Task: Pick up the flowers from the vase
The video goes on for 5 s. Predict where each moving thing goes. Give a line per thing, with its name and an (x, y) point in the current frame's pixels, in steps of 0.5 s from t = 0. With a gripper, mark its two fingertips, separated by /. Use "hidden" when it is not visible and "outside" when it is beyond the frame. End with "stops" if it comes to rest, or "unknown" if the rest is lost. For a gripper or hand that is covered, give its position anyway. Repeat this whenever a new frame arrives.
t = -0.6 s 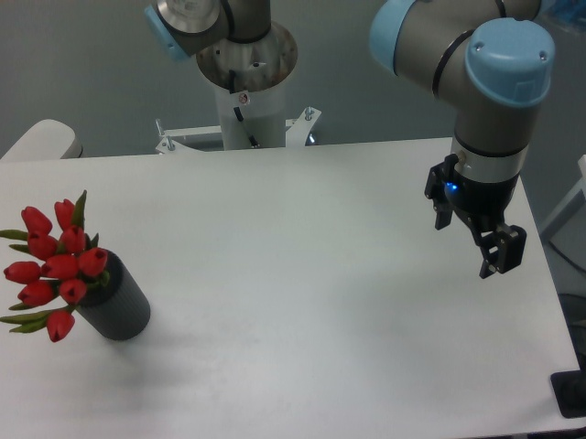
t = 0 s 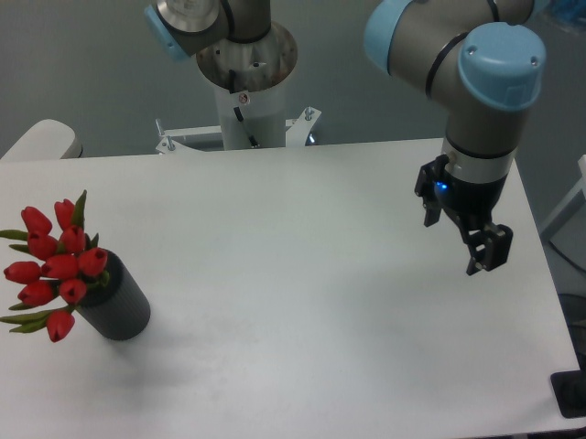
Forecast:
gripper: (473, 270)/(433, 225) (422, 265)/(384, 221) (337, 273)/(294, 231) (258, 269)/(214, 226) (183, 263)/(147, 215) (134, 266)/(101, 217) (127, 276)/(95, 227) (123, 282)/(90, 234) (109, 290)/(77, 241) (95, 291)/(65, 241) (90, 290)/(64, 246)

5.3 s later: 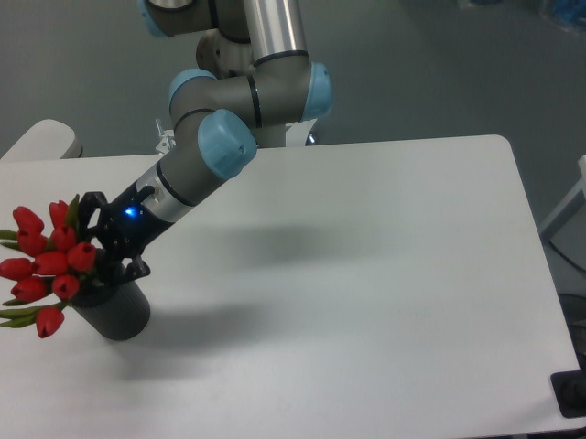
red tulip bouquet: (48, 266) (49, 273) (44, 269) (33, 255) (26, 233) (26, 218) (26, 202) (42, 194) (64, 190) (227, 244) (339, 278)
gripper: (84, 287)/(65, 254) (80, 282)/(66, 260) (77, 280)/(64, 258) (68, 270)/(55, 249) (49, 247)/(37, 228) (38, 240)/(25, 220) (42, 222)/(27, 201) (25, 205)/(12, 187) (65, 207)/(51, 191) (235, 277)/(219, 263) (348, 302)/(332, 291)

